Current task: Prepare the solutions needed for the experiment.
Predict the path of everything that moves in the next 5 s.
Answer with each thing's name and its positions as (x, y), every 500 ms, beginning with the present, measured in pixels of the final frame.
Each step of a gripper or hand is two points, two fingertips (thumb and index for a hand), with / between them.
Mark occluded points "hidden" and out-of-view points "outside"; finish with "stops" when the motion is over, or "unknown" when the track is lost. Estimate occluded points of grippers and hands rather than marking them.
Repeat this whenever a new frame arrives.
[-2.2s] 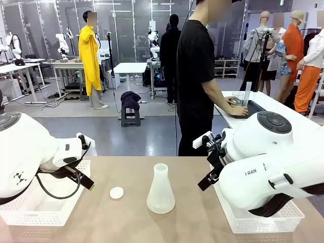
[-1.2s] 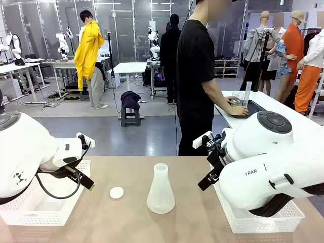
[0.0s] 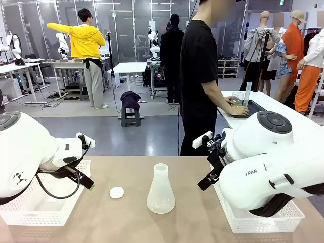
plastic graduated cylinder: (247, 97) (247, 97) (247, 97) (247, 97) (247, 97) (247, 96) (247, 94) (236, 96) (207, 97) (178, 99) (149, 103)
clear measuring beaker with handle: (237, 100) (237, 100) (237, 100) (237, 100) (237, 100) (238, 100) (238, 98) (237, 95) (224, 97) (202, 100) (174, 104)
hand on the left: (245, 107)/(248, 109) (245, 107)/(248, 109) (245, 107)/(248, 109) (245, 107)/(248, 109) (245, 107)/(248, 109) (245, 105)/(248, 107) (246, 100)/(250, 103) (235, 100)/(238, 103) (206, 101)/(210, 105) (178, 103)/(180, 108) (150, 106)/(150, 111)
hand on the right: (233, 103)/(239, 99) (233, 103)/(239, 99) (233, 103)/(239, 99) (234, 102)/(239, 99) (234, 102)/(239, 99) (235, 100)/(240, 97) (235, 99)/(241, 95) (231, 96)/(242, 95) (218, 95)/(231, 96) (198, 98)/(210, 100) (175, 102)/(182, 105)
robot's left gripper: (91, 187)/(75, 176) (91, 187)/(75, 176) (91, 187)/(75, 176) (97, 187)/(81, 178) (82, 166)/(61, 172) (83, 166)/(61, 172) (62, 144)/(46, 163) (46, 145)/(43, 167) (49, 155)/(46, 177) stops
robot's right gripper: (220, 174)/(202, 187) (220, 174)/(202, 187) (220, 174)/(202, 187) (218, 172)/(198, 182) (228, 167)/(204, 166) (226, 169)/(201, 169) (246, 169)/(222, 161) (270, 149)/(244, 148) (265, 130)/(246, 143) (267, 131)/(248, 144) (271, 134)/(261, 151)

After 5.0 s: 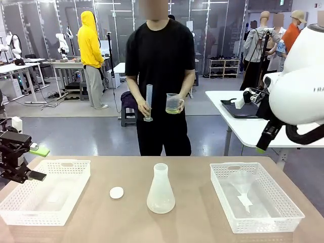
clear plastic funnel: (242, 185) (242, 185) (242, 185) (242, 185) (242, 185) (242, 185) (242, 185) (243, 185) (244, 185) (243, 180) (245, 156)
plastic graduated cylinder: (149, 103) (138, 108) (134, 116) (129, 123) (121, 129) (123, 130) (126, 130) (131, 130) stops
clear measuring beaker with handle: (174, 104) (168, 112) (171, 122) (173, 127) (174, 130) (173, 132) (172, 134) (172, 137) (173, 135) (175, 134) (177, 133)
hand on the left: (150, 106)/(150, 111) (142, 111)/(139, 117) (139, 119)/(135, 125) (133, 125)/(130, 131) (126, 131)/(123, 138) (129, 132)/(126, 140) (132, 132)/(129, 140) (136, 131)/(134, 140) (137, 128)/(135, 138) (137, 130)/(135, 138) (134, 132)/(133, 140)
hand on the right: (175, 102)/(182, 105) (170, 108)/(176, 112) (170, 116)/(179, 122) (171, 121)/(183, 127) (172, 124)/(185, 129) (171, 125)/(185, 131) (170, 126)/(185, 132) (171, 128)/(186, 134) (171, 127)/(187, 133) (172, 125)/(188, 132) (174, 124)/(189, 132)
robot's right gripper: (271, 134)/(261, 151) (259, 130)/(259, 146) (260, 128)/(260, 144) (257, 137)/(259, 153) (247, 154)/(252, 167) (244, 165)/(250, 176) (243, 171)/(249, 181) (244, 179)/(248, 184) (247, 183)/(248, 184) (247, 181)/(247, 182) (247, 158)/(247, 159)

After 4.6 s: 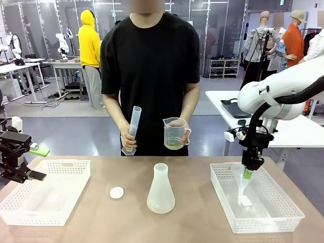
clear plastic funnel: (242, 179) (245, 151) (247, 135) (244, 130) (220, 131) (180, 130) (165, 131) (160, 134) (161, 139) (162, 144) (161, 150)
plastic graduated cylinder: (133, 131) (130, 132) (129, 134) (128, 135) (128, 136) (127, 136) (127, 137) (128, 137) stops
hand on the left: (137, 130)/(135, 138) (134, 132)/(132, 140) (132, 133)/(130, 141) (131, 134)/(129, 142) (130, 135)/(129, 143) (130, 136)/(129, 143) (130, 136)/(129, 144) (131, 136)/(130, 144) (132, 136)/(130, 144) stops
robot's right gripper: (247, 179)/(247, 180) (248, 152)/(248, 153) (251, 131)/(252, 133) (252, 133)/(252, 134) (218, 133)/(219, 135) (186, 131)/(188, 132) (171, 134)/(173, 135) (168, 137)/(169, 138) (169, 142)/(170, 143) (170, 148)/(172, 150) (168, 154)/(170, 155)

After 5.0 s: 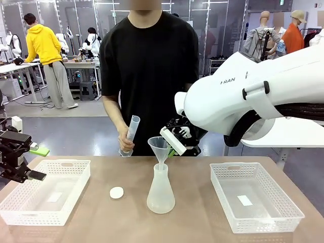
clear plastic funnel: (161, 150) (160, 155) (160, 159) stops
plastic graduated cylinder: (131, 136) (130, 136) (129, 136) (129, 136) (128, 136) (128, 137) (128, 137) (126, 137) (123, 138) (122, 141) (123, 144)
clear measuring beaker with handle: (180, 136) (180, 136) (181, 136) (181, 136) (181, 136) (181, 136) (182, 135) (184, 134) (185, 132) (191, 132) (192, 136)
hand on the left: (133, 135)/(132, 143) (132, 135)/(131, 143) (131, 135)/(130, 143) (131, 135)/(130, 143) (131, 135)/(130, 144) (130, 136)/(129, 144) (130, 136)/(129, 144) (128, 135)/(127, 145) (125, 133)/(124, 145) (123, 136)/(121, 149) (125, 139)/(120, 153)
hand on the right: (177, 126)/(192, 136) (177, 126)/(192, 135) (177, 126)/(193, 135) (177, 126)/(193, 135) (177, 126)/(193, 135) (177, 126)/(193, 135) (179, 126)/(195, 135) (180, 124)/(197, 132) (181, 123)/(199, 130) (183, 125)/(205, 126) (179, 134)/(204, 125)
robot's right gripper: (168, 154)/(170, 155) (166, 156)/(172, 163) (165, 154)/(171, 163) (165, 154)/(172, 162) (165, 154)/(172, 162) (164, 153)/(171, 161) (179, 128)/(187, 136) (236, 131)/(242, 140) (242, 152)/(242, 158) (239, 155)/(237, 159) (232, 160)/(231, 162)

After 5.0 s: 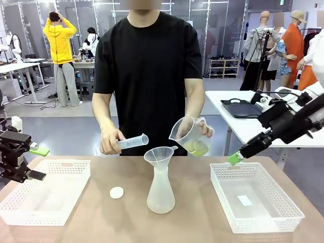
plastic graduated cylinder: (123, 144) (122, 144) (122, 143) (121, 142) (121, 141) (120, 139) (120, 138) (120, 135) (122, 133) (124, 131) (124, 131)
clear measuring beaker with handle: (192, 136) (192, 138) (191, 137) (191, 137) (190, 136) (190, 135) (188, 134) (185, 133) (182, 131) (181, 132) (185, 133)
hand on the left: (125, 139)/(120, 153) (127, 139)/(121, 152) (127, 138)/(119, 150) (127, 138)/(119, 149) (127, 137)/(118, 148) (127, 136)/(117, 146) (127, 135)/(116, 144) (127, 133)/(116, 142) (129, 131)/(117, 139) (131, 130)/(119, 137) (130, 131)/(124, 138)
hand on the right: (179, 134)/(204, 125) (179, 140)/(198, 125) (179, 140)/(193, 124) (179, 139)/(190, 124) (179, 139)/(186, 124) (180, 139)/(184, 122) (180, 139)/(180, 120) (180, 140)/(173, 120) (181, 140)/(167, 120) (181, 137)/(172, 123) (181, 128)/(190, 128)
robot's right gripper: (232, 160)/(231, 162) (238, 154)/(237, 147) (238, 159)/(238, 150) (239, 161)/(238, 152) (240, 162)/(239, 151) (244, 167)/(242, 146) (245, 167)/(243, 143) stops

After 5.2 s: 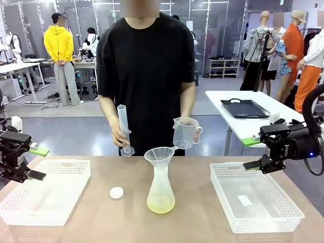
plastic graduated cylinder: (125, 131) (123, 131) (125, 132) (159, 125) (209, 137) (223, 154) (225, 160) stops
clear measuring beaker with handle: (186, 133) (180, 128) (179, 131) (216, 130) (251, 150) (248, 169) (247, 173) stops
hand on the left: (130, 132)/(126, 138) (128, 131)/(124, 137) (130, 132)/(127, 138) (159, 125)/(162, 128) (211, 132)/(215, 141) (223, 150)/(226, 158) (224, 157)/(228, 167) (154, 141)/(151, 145) (139, 147)/(135, 151) (123, 152)/(120, 157) (115, 154)/(111, 160)
hand on the right: (181, 124)/(197, 131) (175, 119)/(191, 125) (174, 120)/(190, 128) (204, 125)/(222, 122) (237, 143)/(259, 138) (235, 160)/(260, 155) (233, 164)/(266, 162) (200, 146)/(207, 147) (192, 149)/(197, 151) (183, 151)/(187, 154) (183, 149)/(187, 153)
robot's right gripper: (244, 167)/(243, 143) (244, 167)/(243, 143) (242, 163)/(239, 140) (222, 133)/(211, 114) (200, 127)/(182, 113) (196, 132)/(175, 121) (198, 133)/(177, 121) (195, 142)/(172, 134) (189, 152)/(165, 143) (182, 159)/(161, 151) (173, 161)/(160, 156)

